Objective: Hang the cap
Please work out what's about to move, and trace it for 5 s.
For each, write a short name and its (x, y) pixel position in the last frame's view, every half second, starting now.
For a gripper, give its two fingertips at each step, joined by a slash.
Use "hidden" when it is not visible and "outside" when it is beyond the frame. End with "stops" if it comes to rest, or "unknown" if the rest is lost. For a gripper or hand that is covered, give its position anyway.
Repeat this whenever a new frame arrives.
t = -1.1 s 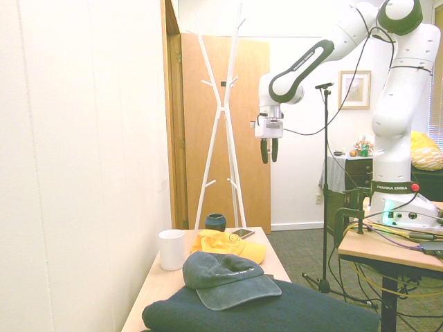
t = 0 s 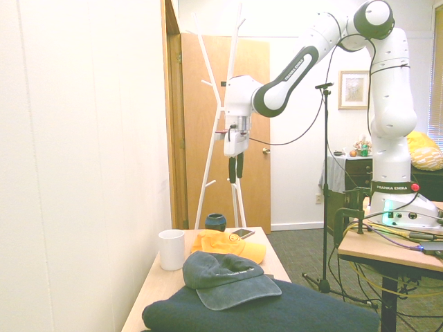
yellow baseball cap: (226, 247) (226, 247) (226, 247) (226, 247) (226, 247) (226, 246) (226, 246) (209, 218) (223, 152) (232, 96) (239, 78)
robot gripper: (233, 183)/(239, 178) (219, 218)/(226, 209) (201, 239)/(207, 229) (199, 246)/(206, 235) (201, 243)/(205, 237) (202, 240)/(204, 238) (201, 238)/(204, 236) (206, 196)/(208, 194) (218, 131)/(220, 130) (228, 77)/(230, 75) (235, 58)/(237, 57)

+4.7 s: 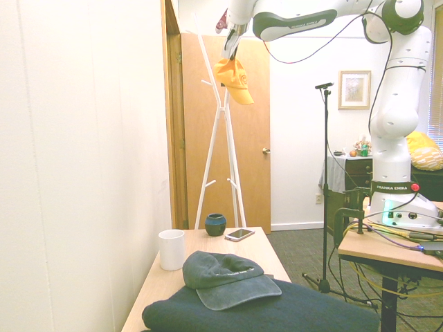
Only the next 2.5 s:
yellow baseball cap: (233, 80) (242, 77) (240, 96) (238, 102) stops
robot gripper: (230, 61)/(233, 59) (237, 57)/(239, 55) (237, 76)/(239, 74) (239, 85)/(241, 83) (238, 87)/(243, 82) (234, 92)/(243, 89)

